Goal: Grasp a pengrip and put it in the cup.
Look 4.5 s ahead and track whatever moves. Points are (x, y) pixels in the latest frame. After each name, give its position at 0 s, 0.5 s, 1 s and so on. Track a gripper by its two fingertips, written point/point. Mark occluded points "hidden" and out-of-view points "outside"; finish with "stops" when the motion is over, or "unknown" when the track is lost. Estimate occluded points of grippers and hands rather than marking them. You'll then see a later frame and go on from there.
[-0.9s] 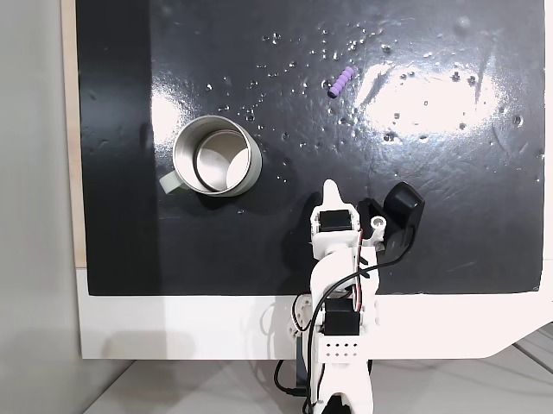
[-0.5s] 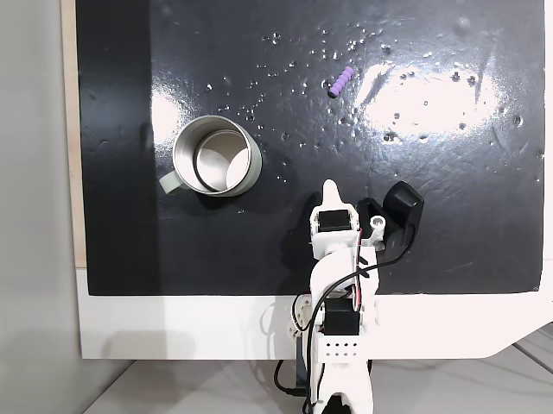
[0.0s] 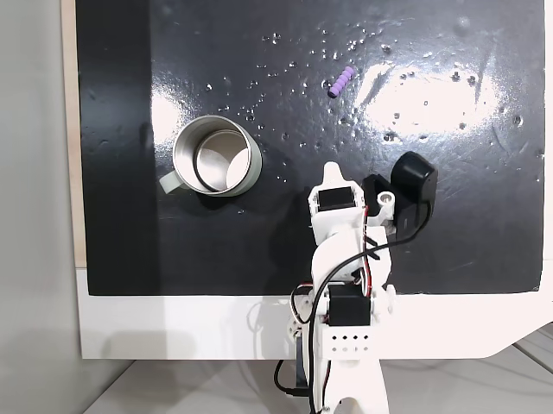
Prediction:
gripper: (337, 163)/(337, 163) (350, 127)/(350, 127) (355, 112)/(355, 112) (358, 100)/(358, 100) (364, 76)/(363, 74) (355, 87)/(338, 67) (350, 89)/(349, 88) (342, 82)/(341, 81) (271, 117)/(270, 116) (232, 129)/(231, 128)

